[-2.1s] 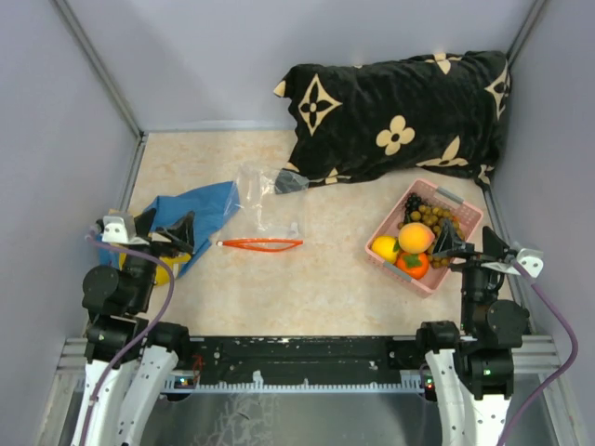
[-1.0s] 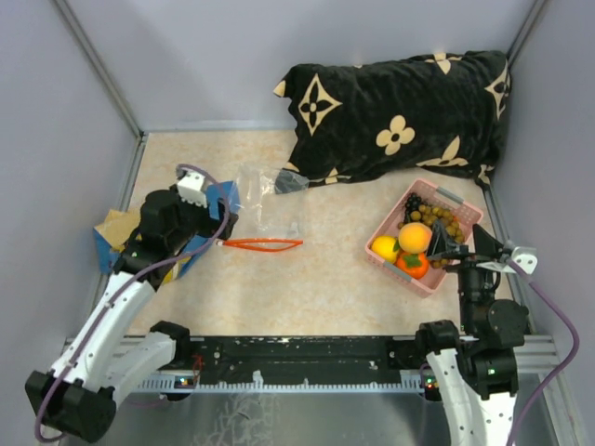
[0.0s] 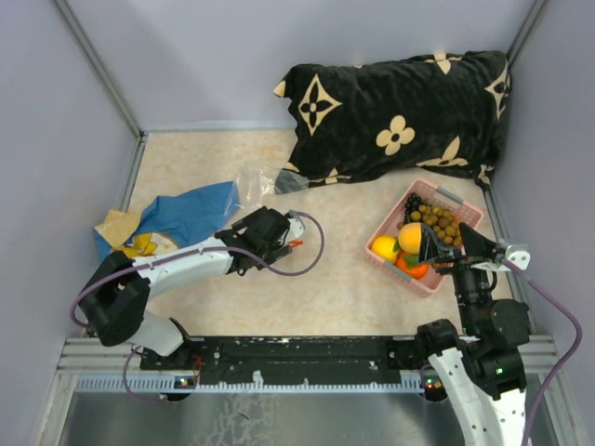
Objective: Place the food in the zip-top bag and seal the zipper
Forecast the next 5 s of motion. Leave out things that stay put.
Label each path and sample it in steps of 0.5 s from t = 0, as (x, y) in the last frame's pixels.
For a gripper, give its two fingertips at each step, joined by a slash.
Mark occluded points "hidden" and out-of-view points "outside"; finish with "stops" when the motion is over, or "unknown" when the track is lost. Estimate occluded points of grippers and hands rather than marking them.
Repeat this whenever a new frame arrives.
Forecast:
clear zip-top bag with orange zipper: (266, 207) (266, 207) (267, 204) (272, 197) (278, 192) (283, 197) (288, 202) (290, 209) (286, 210) stops
robot's left gripper: (245, 226)/(261, 251) (256, 226)/(266, 243) (266, 226)/(266, 226) (271, 216)/(271, 216) (275, 205)/(275, 205) (282, 209)/(282, 209) (284, 212)/(284, 212) (267, 220)/(267, 220) (270, 232)/(288, 230) (277, 234)/(290, 230) (266, 220)/(266, 220)
robot's right gripper: (425, 222)/(461, 221) (424, 222)/(459, 221) (419, 223)/(454, 220) (387, 213)/(419, 205) (350, 208)/(374, 196) (305, 225)/(327, 210) (306, 210)/(321, 206) (316, 208)/(317, 208) (310, 212)/(310, 212) (308, 217)/(308, 217) (311, 220)/(311, 220)

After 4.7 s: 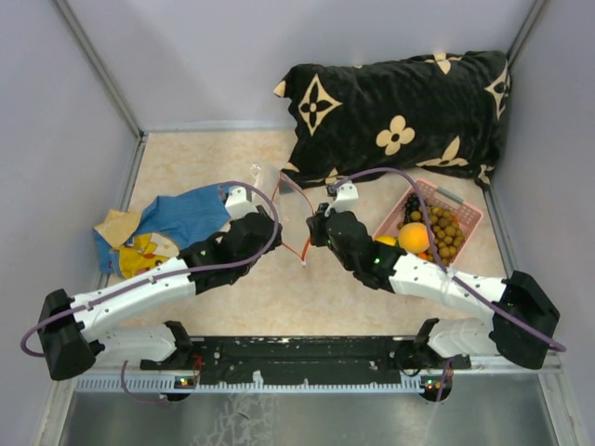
clear zip-top bag with orange zipper: (283, 211) (285, 206) (279, 210) (277, 212) (281, 212) (282, 212) (283, 212) (288, 213) (294, 214) (299, 215) (298, 216)
orange peach with green leaf: (416, 238) (416, 238) (416, 238) (416, 238) hidden (416, 238) (412, 237) (390, 229) (368, 220) (346, 214) (330, 213)
robot's left gripper: (273, 227)/(279, 225) (256, 216)/(256, 216) (254, 221)/(254, 221) (263, 215)/(263, 215) (267, 213)/(267, 213) (268, 214)/(268, 214) (269, 215)/(269, 215) (273, 213)/(273, 213) (281, 211)/(281, 211) (289, 213)/(289, 213) (298, 213)/(298, 213)
robot's right gripper: (308, 219)/(308, 219) (317, 221)/(318, 221) (317, 220)/(324, 218) (334, 230)/(362, 222) (389, 227)/(423, 235) (406, 234)/(435, 251) (401, 229)/(428, 247) (403, 226)/(425, 237) (367, 220)/(391, 224) (332, 214)/(353, 209) (313, 217)/(331, 210)

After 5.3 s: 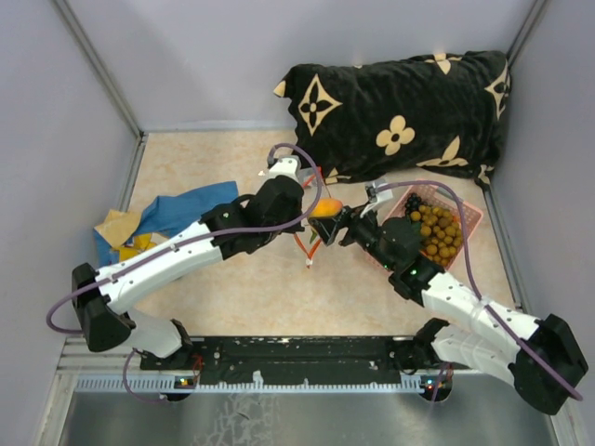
clear zip-top bag with orange zipper: (295, 217) (291, 219) (287, 220) (292, 221) (302, 222) (305, 223) (307, 224) (308, 228) (305, 227) (300, 223) (299, 222)
orange peach with green leaf: (326, 214) (321, 219) (321, 230) (323, 230) (324, 232) (326, 235) (326, 238) (299, 239) (284, 237) (281, 235) (283, 232)
robot's left gripper: (300, 213)/(300, 213) (301, 217)/(301, 217) (308, 216)/(308, 216) (321, 222)/(321, 222) (326, 225)/(326, 225) (330, 229)/(330, 229) (325, 228)/(325, 228) (319, 227)/(319, 227) (312, 223)/(312, 223) (299, 218)/(299, 218) (297, 215)/(297, 215)
robot's right gripper: (313, 218)/(332, 211) (308, 226)/(327, 216) (309, 236)/(328, 225) (317, 238)/(338, 229) (311, 245)/(328, 231) (312, 251)/(331, 234) (315, 248)/(335, 232) (311, 250)/(335, 231) (335, 227)/(366, 211) (375, 231)/(410, 231) (377, 249)/(409, 254)

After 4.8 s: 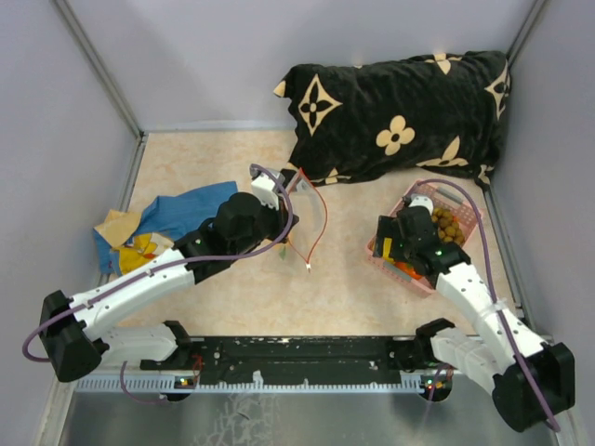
clear zip-top bag with orange zipper: (297, 222) (300, 221) (303, 222) (304, 222) (305, 222) (306, 223) (306, 223) (309, 227) (309, 230) (308, 233) (315, 230)
orange peach with green leaf: (280, 233) (288, 230) (290, 232) (291, 232) (292, 232) (292, 231) (292, 231) (289, 233) (288, 241) (288, 250) (306, 244)
yellow lemon: (385, 249) (385, 249) (386, 248) (387, 247) (392, 243) (373, 228) (345, 214) (327, 217) (320, 226) (312, 235) (320, 241)
robot's left gripper: (296, 217)/(296, 217) (297, 216)/(297, 216) (299, 219)/(299, 219) (300, 218)/(300, 218) (302, 219)/(302, 219) (303, 218)/(303, 218) (305, 220)/(305, 220) (307, 221)/(307, 221) (311, 222)/(311, 222) stops
robot's right gripper: (378, 246)/(411, 250) (377, 246)/(406, 252) (376, 246)/(405, 252) (376, 246)/(400, 250) (382, 240)/(406, 244) (367, 221)/(391, 220) (334, 213)/(352, 204) (319, 220)/(338, 213) (317, 223)/(340, 215) (325, 225)/(351, 215) (337, 220)/(353, 214)

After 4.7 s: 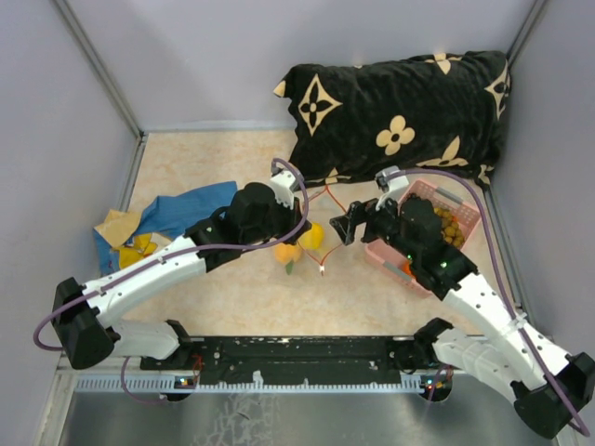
clear zip-top bag with orange zipper: (308, 233) (320, 228) (329, 224) (319, 226) (312, 226) (299, 219) (294, 218) (292, 219) (290, 220) (287, 222) (285, 223)
orange peach with green leaf: (288, 251) (318, 239) (342, 229) (322, 231) (308, 226) (294, 218) (288, 216) (284, 218) (281, 219) (278, 220) (275, 221)
yellow lemon: (311, 236) (327, 244) (339, 251) (322, 257) (312, 252) (298, 245) (291, 244) (287, 245) (283, 246) (279, 248) (275, 249)
robot's left gripper: (310, 225)/(310, 225) (306, 225)/(306, 225) (298, 225)/(298, 225) (297, 223)/(297, 223) (286, 220)/(286, 220) (269, 211)/(269, 211) (262, 198)/(262, 198) (262, 206)/(262, 206) (263, 209)/(263, 209) stops
robot's right gripper: (331, 219)/(359, 208) (343, 217)/(344, 217) (342, 196)/(342, 196) (337, 207)/(337, 206) (339, 200)/(339, 199) (327, 192)/(328, 192) (327, 195)/(327, 195) (337, 209)/(348, 205) (375, 237)/(402, 236) (398, 254)/(431, 266) (408, 255)/(438, 274)

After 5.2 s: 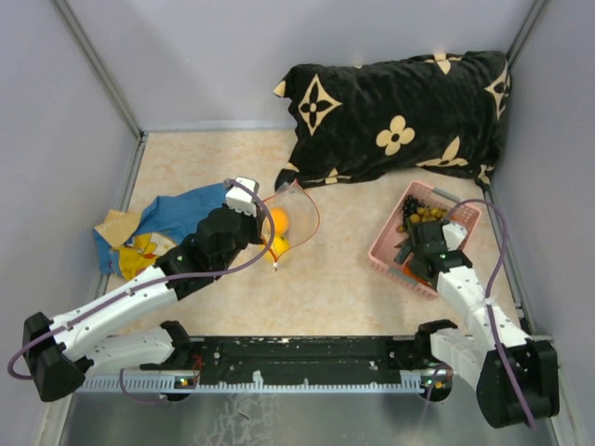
clear zip-top bag with orange zipper: (285, 223) (287, 225) (288, 226) (289, 228) (289, 231) (290, 233) (286, 236) (290, 240) (294, 243) stops
orange peach with green leaf: (275, 221) (276, 222) (278, 222) (279, 223) (280, 223) (281, 224) hidden hidden (275, 252) stops
yellow lemon: (275, 249) (276, 250) (277, 251) (278, 252) (278, 253) (278, 254) (273, 262) (284, 268) (293, 273) (289, 275) (286, 273)
red-orange persimmon: (418, 270) (412, 261) (405, 252) (372, 240) (330, 234) (297, 229) (300, 221) (302, 234) (304, 244) (302, 246) (298, 244)
robot's left gripper: (264, 211)/(264, 211) (265, 212)/(265, 212) (270, 214)/(270, 214) (275, 218)/(275, 218) (277, 219)/(277, 219) (279, 220)/(279, 220) (281, 222)/(281, 222) (287, 224)/(287, 224) (292, 228)/(292, 228) (289, 226)/(289, 226) (286, 217)/(286, 217)
robot's right gripper: (406, 260)/(435, 279) (402, 260)/(427, 275) (395, 246)/(420, 259) (360, 220)/(388, 220) (312, 225)/(335, 205) (285, 245)/(300, 221) (287, 230)/(307, 209) (290, 222)/(315, 204) (288, 223)/(315, 204) (306, 226)/(334, 209) (321, 262)/(343, 248)

